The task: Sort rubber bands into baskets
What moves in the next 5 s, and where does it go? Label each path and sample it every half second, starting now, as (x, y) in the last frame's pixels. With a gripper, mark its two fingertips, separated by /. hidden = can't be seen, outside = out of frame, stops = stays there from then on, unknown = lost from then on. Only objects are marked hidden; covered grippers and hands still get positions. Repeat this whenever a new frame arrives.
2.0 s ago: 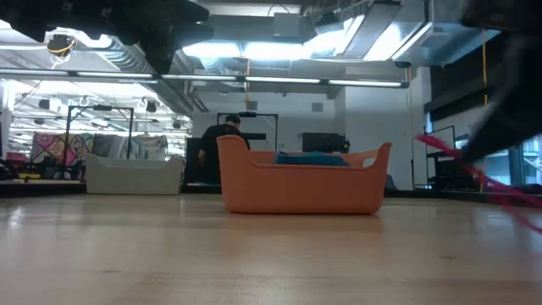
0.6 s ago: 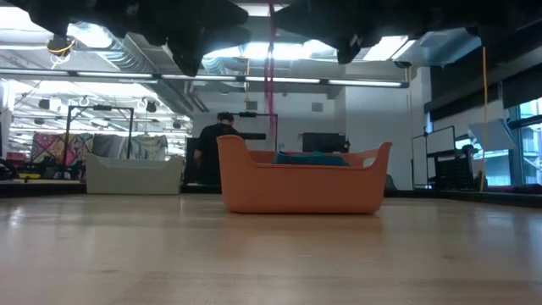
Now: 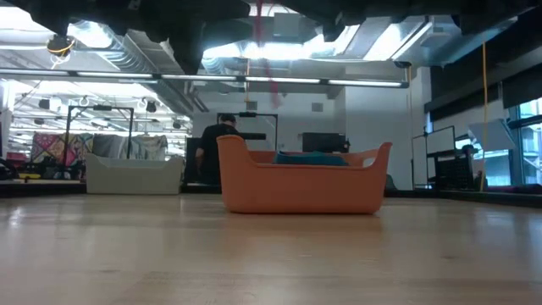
pink rubber band: (266, 49) (260, 54) (251, 57) (240, 66) (188, 77) (168, 103) (152, 130) (144, 150) (142, 159) hidden hidden
robot's left gripper: (252, 31)/(249, 14) (266, 34)/(264, 17) (266, 24)/(266, 23) (249, 42)/(249, 42) (201, 53)/(202, 53) (179, 95)/(179, 96) (157, 119)/(158, 119) (149, 148)/(150, 149) (146, 154)/(152, 156) (156, 143)/(162, 143) (210, 101)/(212, 96)
robot's right gripper: outside outside outside outside outside outside outside outside outside outside/(260, 0) outside/(260, 5)

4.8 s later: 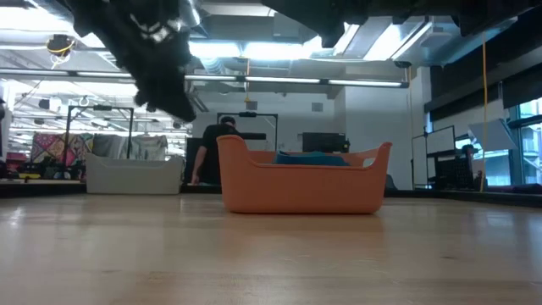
pink rubber band: hidden hidden hidden hidden hidden hidden hidden hidden (463, 119) (403, 103) (340, 83)
robot's left gripper: (189, 120)/(193, 118) (218, 72)/(218, 64) (236, 81)/(236, 74) (240, 84)/(240, 77) (236, 93)/(236, 88) (236, 93)/(236, 88) (236, 93)/(236, 88) (236, 93)/(236, 87) (236, 92)/(236, 87) (244, 72)/(242, 59) (252, 38)/(243, 6)
robot's right gripper: outside/(260, 1) outside outside/(540, 12) outside outside outside outside outside outside (390, 27)/(390, 27) (303, 4)/(303, 4)

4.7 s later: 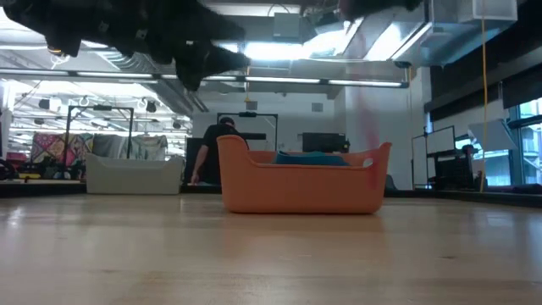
pink rubber band: (363, 93) (324, 76) (285, 58) (269, 48) (255, 53) (228, 67) (203, 88) (174, 121) (147, 151) (141, 158) hidden
robot's left gripper: (249, 60)/(244, 37) (255, 27)/outside (286, 33)/(284, 1) (286, 28)/(286, 19) (285, 28)/(285, 27) (241, 48)/(241, 48) (207, 79)/(207, 79) (172, 111)/(172, 111) (155, 146)/(156, 146) (144, 151)/(147, 153) (135, 135)/(142, 139)
robot's right gripper: (352, 21)/(352, 21) outside outside outside outside outside (405, 37)/(403, 41) (412, 59)/(409, 62) (412, 57)/(409, 61) stops

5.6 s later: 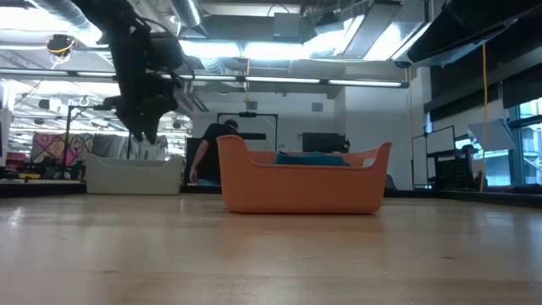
robot's left gripper: (141, 139)/(152, 141) (195, 105)/(202, 101) (226, 61)/(229, 52) (226, 60)/(228, 51) (226, 63)/(228, 55) (227, 68)/(230, 60) (227, 69)/(230, 61) (216, 66)/(215, 54) (207, 57)/(204, 41) (214, 49)/(211, 33) (219, 50)/(213, 30)
robot's right gripper: (417, 54)/(413, 60) (427, 36)/(418, 48) outside outside outside outside outside outside outside (468, 85)/(468, 85) (366, 61)/(366, 61)

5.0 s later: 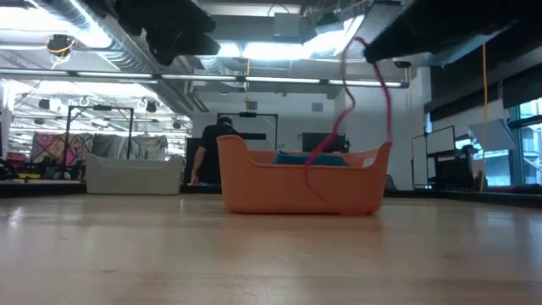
pink rubber band: (352, 128) (323, 108) (295, 89) (272, 76) (260, 71) (253, 78) (223, 83) (179, 78) (152, 122) hidden hidden
robot's left gripper: (219, 50)/(213, 30) (251, 67)/(247, 47) (277, 69)/(277, 49) (285, 61)/(286, 39) (287, 48)/(284, 31) (285, 44)/(285, 43) (244, 39)/(244, 38) (200, 56)/(200, 56) (165, 108)/(165, 108) (155, 137)/(156, 138) (150, 141)/(158, 145)
robot's right gripper: (366, 61)/(366, 61) (311, 57)/(311, 57) (292, 45)/(292, 45) (280, 29)/(280, 29) (267, 11)/(267, 11) outside/(266, 6) outside/(268, 2) outside/(271, 15) stops

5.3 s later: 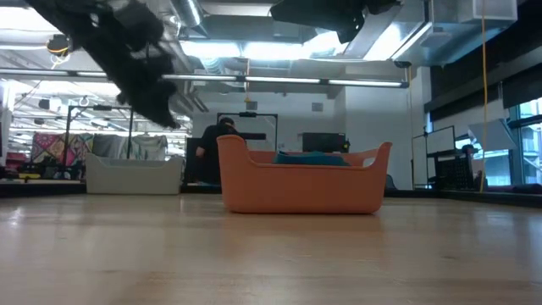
robot's left gripper: (166, 126)/(173, 127) (179, 83)/(181, 81) (169, 86)/(168, 84) (150, 79)/(149, 77) (139, 73)/(138, 72) (134, 75)/(134, 75) stops
robot's right gripper: outside/(272, 18) outside (324, 12)/(322, 15) (373, 36)/(373, 36) (417, 40)/(417, 40) (440, 47)/(440, 47) (435, 75)/(435, 75) stops

